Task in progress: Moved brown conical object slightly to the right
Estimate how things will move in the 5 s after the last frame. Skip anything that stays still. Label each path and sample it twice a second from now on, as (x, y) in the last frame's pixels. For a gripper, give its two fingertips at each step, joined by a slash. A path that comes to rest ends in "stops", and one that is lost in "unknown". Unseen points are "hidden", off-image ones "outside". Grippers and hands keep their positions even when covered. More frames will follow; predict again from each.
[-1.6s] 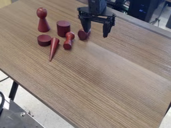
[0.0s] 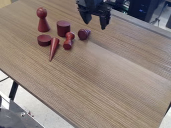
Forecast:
ridged brown wooden cone: (84, 34) (84, 34) (84, 34) (84, 34) (84, 34) (95, 32) (116, 39) (126, 49) (125, 51) (125, 53) (123, 51)
black robot gripper: (87, 24)/(103, 29) (80, 28)/(96, 32) (76, 33)/(91, 36) (76, 34)/(91, 36) (78, 35)/(90, 37) (90, 34)/(101, 36) (111, 40)/(122, 43) (120, 50)/(132, 54) (118, 52)/(131, 58) (116, 54)/(131, 61) (110, 46)/(127, 54)

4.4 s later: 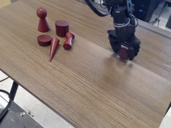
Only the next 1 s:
ridged brown wooden cone: (125, 52) (123, 51) (121, 47)
black robot gripper: (116, 53)/(131, 60) (111, 48)/(128, 56) (103, 37)/(121, 45)

